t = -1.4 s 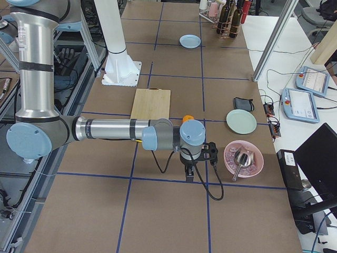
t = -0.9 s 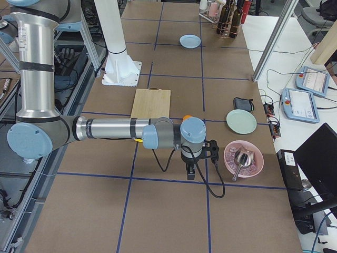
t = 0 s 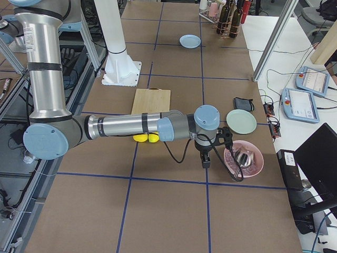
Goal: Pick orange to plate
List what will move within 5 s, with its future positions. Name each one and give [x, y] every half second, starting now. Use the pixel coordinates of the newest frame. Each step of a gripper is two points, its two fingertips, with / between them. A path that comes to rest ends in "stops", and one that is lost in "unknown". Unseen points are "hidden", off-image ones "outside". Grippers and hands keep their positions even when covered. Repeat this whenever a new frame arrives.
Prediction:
light blue plate: [190, 41] [190, 41] [190, 41] [190, 41] [190, 41] [190, 41] [191, 42] [198, 42] [200, 49] [196, 63] [192, 75]
robot's left gripper: [197, 1]/[195, 5] [191, 17]/[191, 21] [187, 28]/[188, 32] [187, 33]/[188, 37] [186, 35]/[187, 38] [186, 37]/[187, 38] [187, 35]/[187, 35] [195, 29]/[195, 29] [192, 48]/[192, 48] [187, 65]/[187, 66] [184, 66]/[186, 68]
robot's right gripper: [201, 146]/[204, 164] [204, 143]/[206, 161] [204, 141]/[206, 159] [203, 141]/[206, 159] [204, 141]/[206, 158] [204, 140]/[206, 158] [204, 140]/[206, 157] [204, 138]/[207, 156] [204, 125]/[204, 142] [202, 105]/[201, 120] [201, 101]/[200, 116]

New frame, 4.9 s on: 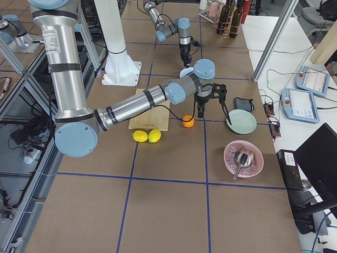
orange: [188, 121] [188, 121] [188, 121] [188, 121] [188, 121] [188, 121] [189, 120] [190, 108] [190, 90] [191, 80] [192, 75]
robot's left gripper: [184, 67]/[186, 68] [186, 55]/[191, 58] [193, 40]/[196, 44] [196, 35]/[199, 40] [195, 35]/[198, 39] [195, 35]/[198, 39] [195, 35]/[198, 39] [196, 31]/[198, 36] [196, 20]/[195, 26] [196, 9]/[193, 15] outside/[195, 6]
robot's right gripper: [202, 101]/[201, 116] [198, 103]/[198, 116] [190, 109]/[190, 121] [186, 114]/[187, 125] [185, 114]/[186, 125] [186, 116]/[187, 127] [188, 116]/[189, 126] [190, 110]/[191, 119] [192, 88]/[191, 96] [190, 72]/[190, 80] [191, 72]/[191, 78]

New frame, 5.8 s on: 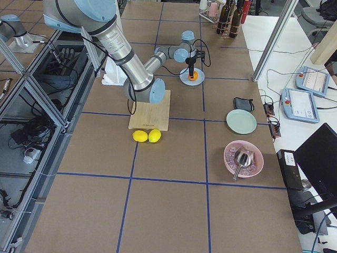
robot's left gripper: outside/[194, 2] outside/[193, 1] outside outside outside stops
robot's right gripper: [192, 70]/[192, 78] [194, 64]/[193, 72] [196, 70]/[197, 80] [199, 94]/[203, 107] [194, 122]/[198, 138] [187, 146]/[190, 165] [184, 160]/[186, 180] [184, 161]/[185, 180] stops

